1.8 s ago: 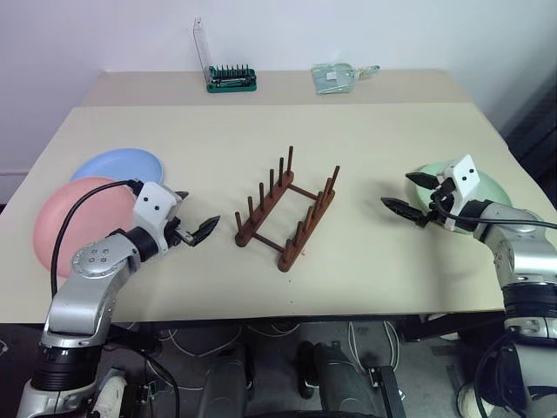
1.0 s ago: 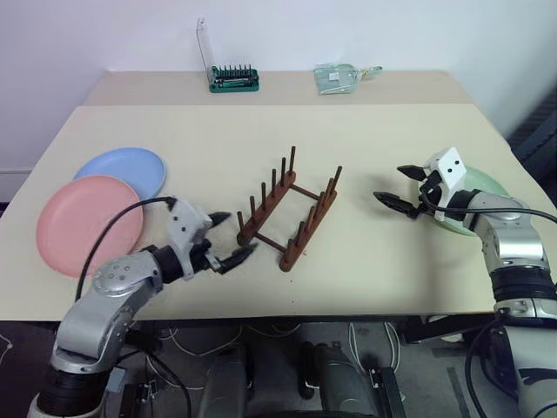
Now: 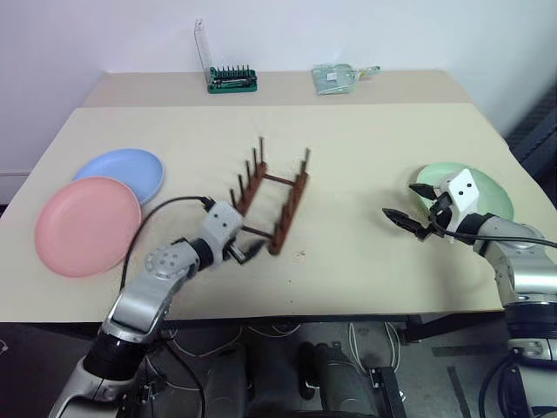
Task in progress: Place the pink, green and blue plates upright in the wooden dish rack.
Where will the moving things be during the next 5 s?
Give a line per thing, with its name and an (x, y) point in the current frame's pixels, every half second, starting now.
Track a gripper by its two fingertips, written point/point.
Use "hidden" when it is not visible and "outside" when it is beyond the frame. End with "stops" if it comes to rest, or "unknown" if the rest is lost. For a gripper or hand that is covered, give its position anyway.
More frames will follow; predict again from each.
wooden dish rack: (269, 202) (259, 190) (259, 187) (259, 185) (259, 183) (287, 196) (312, 206) (312, 206) (312, 202) (311, 188) (308, 176)
left gripper: (238, 219)/(265, 240) (225, 207)/(254, 226) (237, 213)/(268, 230) (248, 218)/(283, 233) (259, 221)/(296, 233) (269, 234)/(290, 245) (276, 242)/(285, 254) (270, 263)/(275, 270) (270, 255)/(273, 258) (267, 216)/(271, 219) (241, 200)/(245, 202)
right gripper: (408, 185)/(382, 209) (399, 182)/(372, 206) (396, 184)/(371, 207) (394, 186)/(369, 209) (393, 187)/(367, 210) (393, 188)/(367, 211) (393, 188)/(367, 212) (390, 209)/(378, 222) (373, 223)/(370, 229) (352, 213)/(350, 217) (348, 200)/(344, 206)

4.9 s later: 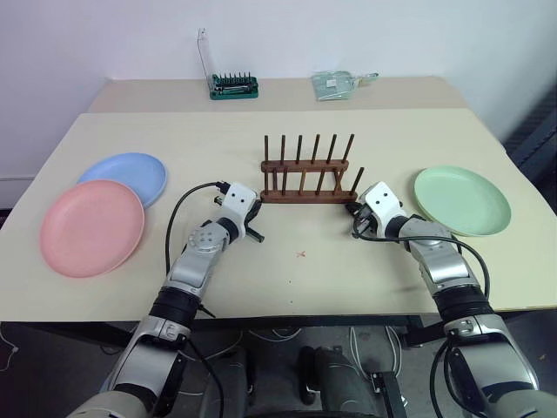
pink plate: (89, 226) (63, 227) (37, 228) (23, 229) (21, 232) (27, 198) (32, 165) (83, 88) (165, 85) (247, 82) (323, 63)
blue plate: (117, 181) (114, 185) (111, 188) (110, 190) stops
left gripper: (259, 198)/(262, 200) (172, 211)/(176, 207) (85, 225)/(89, 214) (54, 241)/(59, 227) (44, 247)/(44, 233) (35, 230)/(34, 218) (26, 213)/(24, 204) (64, 146)/(63, 139) (140, 128)/(141, 120) (215, 110)/(218, 102) (212, 114)/(227, 108)
right gripper: (347, 201)/(345, 205) (349, 196)/(341, 212) (350, 191)/(338, 219) (348, 188)/(334, 221) (344, 192)/(331, 225) (345, 192)/(331, 225) (346, 193)/(331, 225) (339, 178)/(324, 209) (321, 156)/(314, 179) (303, 135)/(304, 148) (326, 103)/(326, 110)

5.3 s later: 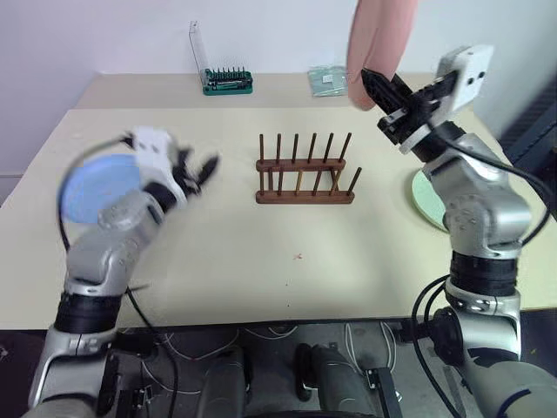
pink plate: (382, 37) (372, 89) (366, 127) (365, 141) (357, 139) stops
green plate: (461, 200) (461, 200) (461, 200) (461, 200) (462, 198) (463, 192) (421, 170) (368, 145) (315, 119) (316, 131) (315, 139)
left gripper: (187, 150)/(218, 157) (251, 206)/(268, 226) (251, 211)/(269, 230) (257, 210)/(274, 230) (267, 211)/(284, 232) (278, 217)/(293, 240) (277, 216)/(292, 240) (274, 217)/(290, 239) (272, 217)/(288, 239) (248, 197)/(272, 216) (219, 172)/(252, 187)
right gripper: (367, 70)/(361, 71) (366, 116)/(360, 118) (360, 136)/(353, 137) (392, 137)/(377, 148) (442, 158)/(421, 181) (442, 195)/(434, 213) (405, 168)/(398, 179) (360, 132)/(354, 139) (315, 96)/(310, 98) (323, 77)/(308, 93) (331, 49)/(305, 83)

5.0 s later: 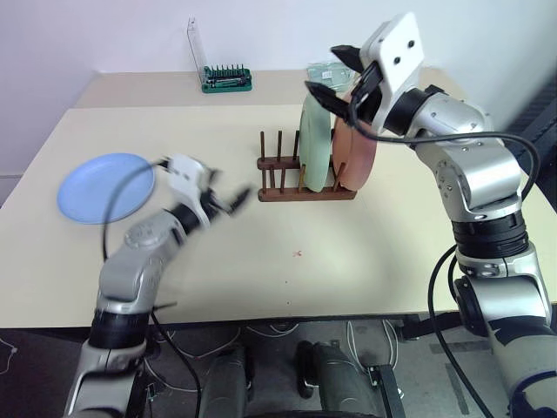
blue plate: (106, 188) (117, 181) (131, 173) (199, 87) (262, 56) (254, 40) (255, 49) (270, 95) (277, 121) (278, 140) (278, 140)
left gripper: (219, 172)/(252, 187) (138, 168)/(160, 166) (122, 189)/(125, 182) (158, 115)/(155, 107) (209, 81)/(207, 73) (131, 56)/(125, 35) (104, 94)/(101, 81) (176, 153)/(189, 154) (219, 187)/(238, 198) (225, 192)/(243, 202) (213, 195)/(231, 206)
right gripper: (331, 49)/(305, 83) (307, 71)/(287, 109) (297, 92)/(281, 131) (261, 102)/(253, 154) (246, 102)/(243, 130) (232, 97)/(234, 110) (233, 74)/(233, 82) (261, 73)/(256, 77) (274, 77)/(268, 81) (273, 43)/(260, 45) (371, 105)/(348, 131)

